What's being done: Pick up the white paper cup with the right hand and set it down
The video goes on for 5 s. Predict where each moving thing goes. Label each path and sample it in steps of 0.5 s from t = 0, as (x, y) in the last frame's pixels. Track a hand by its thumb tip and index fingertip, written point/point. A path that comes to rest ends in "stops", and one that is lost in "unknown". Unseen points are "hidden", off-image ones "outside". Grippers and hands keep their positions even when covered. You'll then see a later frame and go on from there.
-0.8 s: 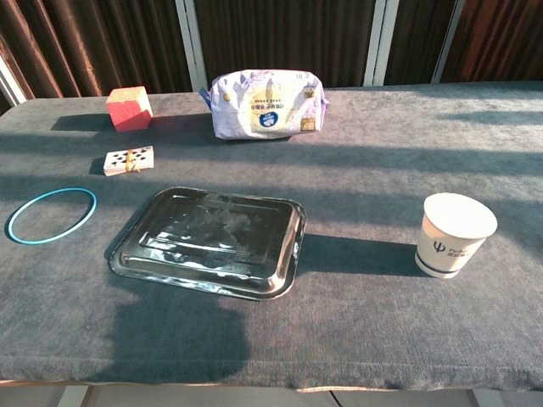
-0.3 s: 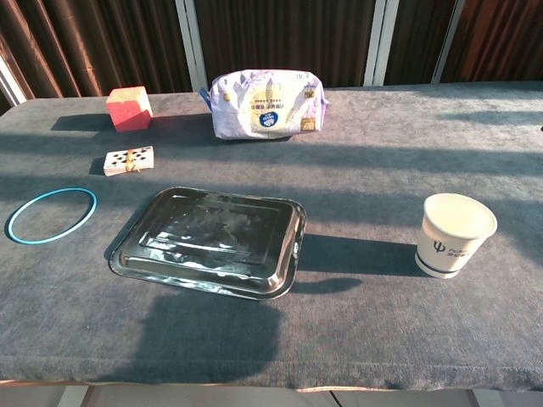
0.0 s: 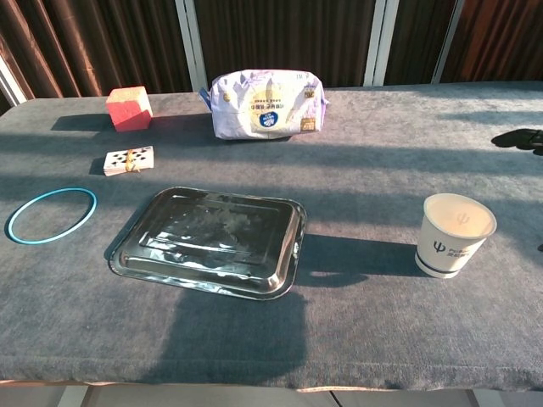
white paper cup: (452, 236) (452, 236) (471, 213) (497, 206) (506, 222) (490, 226) (491, 215) (497, 187) (495, 183) (484, 208) (484, 208)
right robot hand: (539, 248)/(493, 141) (476, 259)/(435, 194) (482, 238)/(454, 179) (506, 231)/(479, 179) (529, 242)/(475, 182) (527, 249)/(469, 189) (523, 237)/(486, 190) (520, 199)/(486, 166) (515, 184)/(474, 163) (510, 192)/(456, 169) (521, 170)/(445, 134)

